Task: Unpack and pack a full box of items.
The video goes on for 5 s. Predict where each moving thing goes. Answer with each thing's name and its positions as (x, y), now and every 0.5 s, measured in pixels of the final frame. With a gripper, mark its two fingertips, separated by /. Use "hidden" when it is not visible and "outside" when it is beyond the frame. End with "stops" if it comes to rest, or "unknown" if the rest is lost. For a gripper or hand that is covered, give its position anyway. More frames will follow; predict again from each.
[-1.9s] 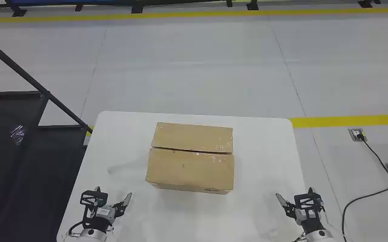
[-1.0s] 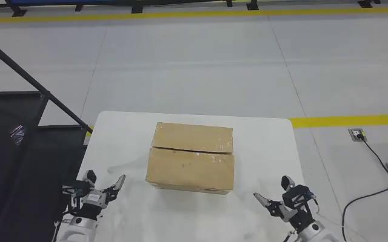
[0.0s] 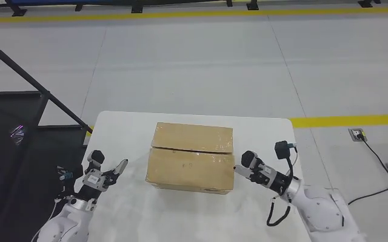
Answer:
robot's left gripper: (95, 151)/(128, 161) (98, 149)/(129, 158) (103, 149)/(134, 158) (127, 163)/(153, 187) (134, 173)/(156, 199) (134, 173)/(156, 199) (134, 173)/(156, 199) (134, 173)/(156, 199) (134, 173)/(156, 199) (120, 164)/(146, 188) (103, 163)/(130, 182)
robot's right gripper: (235, 169)/(244, 155) (231, 163)/(236, 156) (242, 187)/(229, 168) (225, 239)/(223, 208) (235, 201)/(219, 183) (224, 158)/(218, 168) (225, 124)/(220, 137) (209, 107)/(224, 111) (206, 104)/(222, 111) (180, 136)/(194, 140) (171, 145)/(187, 154)

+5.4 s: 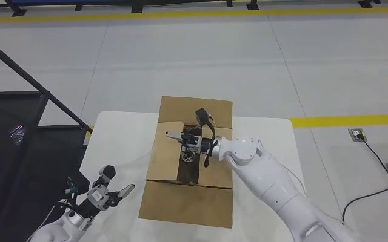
robot's left gripper: (109, 165)/(134, 186) (127, 160)/(154, 183) (110, 155)/(140, 169) (93, 162)/(123, 167) (88, 159)/(120, 163) (105, 141)/(144, 159) (175, 138)/(202, 157) (194, 153)/(214, 164) (206, 156)/(222, 165) (220, 150)/(239, 168) (241, 150)/(263, 168)
robot's right gripper: (168, 132)/(176, 146) (148, 134)/(154, 143) (145, 145)/(147, 148) (204, 145)/(191, 137) (248, 160)/(228, 145) (272, 153)/(249, 146) (313, 166)/(285, 160) (326, 167)/(297, 163) (327, 169)/(298, 165) (331, 170)/(301, 166) (343, 179)/(312, 173)

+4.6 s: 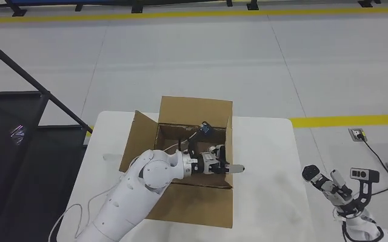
small spray can: (212, 152) (212, 152) hidden hidden (212, 152) (212, 152) (212, 152) (213, 152) (219, 147) (242, 153) (272, 164)
robot's left gripper: (225, 150)/(244, 170) (243, 152)/(266, 169) (249, 147)/(272, 164) (198, 121)/(218, 146) (89, 132)/(96, 149) (76, 148)/(82, 160) stops
robot's right gripper: (337, 172)/(305, 168) (343, 179)/(312, 173) (349, 171)/(321, 162) (300, 143)/(293, 132) (206, 153)/(225, 137) (197, 165)/(220, 142) (195, 164)/(218, 140) (201, 161)/(219, 145) (202, 147)/(211, 140) (281, 145)/(295, 143) (279, 158)/(291, 159)

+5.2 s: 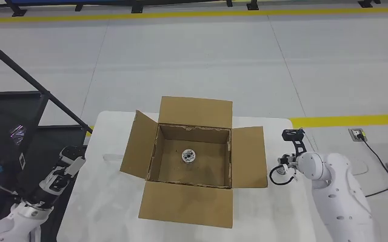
round metal part: (189, 156) (189, 156) (189, 156) (189, 156) (189, 156) (195, 156) (227, 158) (260, 159) (285, 186) (281, 193) (279, 192)
robot's left gripper: (76, 148)/(82, 160) (76, 148)/(82, 160) (73, 149)/(80, 159) (61, 154)/(68, 161) stops
robot's right gripper: (279, 160)/(291, 160) (271, 160)/(304, 162) (243, 134)/(286, 122) (183, 164)/(207, 140) (175, 168)/(199, 149) (179, 159)/(188, 152) (171, 152)/(181, 144) (239, 157)/(254, 152) (277, 189)/(291, 189) (276, 193)/(288, 195) (271, 185)/(304, 191)

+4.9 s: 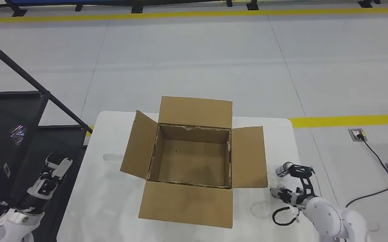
round metal part: (279, 192) (279, 192) (279, 192) (279, 192) (279, 192) (279, 192) (279, 192) (279, 192) (280, 192) (283, 187) (289, 176)
robot's right gripper: (270, 190)/(299, 194) (272, 162)/(303, 159) (240, 151)/(264, 148) (234, 150)/(260, 145) (226, 149)/(251, 143) (252, 170)/(284, 160) (250, 170)/(283, 160) (276, 188)/(306, 180) (267, 198)/(293, 188) (278, 191)/(288, 188) (287, 179)/(297, 173)

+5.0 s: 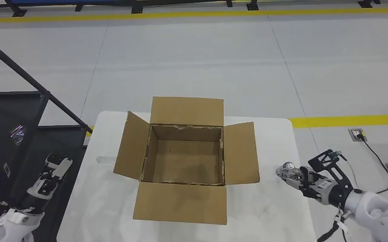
round metal part: (289, 176) (227, 153) (182, 154) (189, 154) stops
small spray can: (285, 169) hidden (285, 169) (285, 169) (285, 169) hidden (285, 169) (285, 169) (288, 161) (265, 145) (218, 157)
robot's right gripper: (287, 179)/(297, 173) (223, 155)/(233, 148) (177, 157)/(187, 150) (180, 159)/(193, 152) (168, 160)/(194, 142) (212, 168)/(245, 143) (281, 157)/(314, 154) (277, 169)/(304, 166) (283, 161)/(291, 160) (269, 140)/(278, 135) (205, 159)/(212, 152)

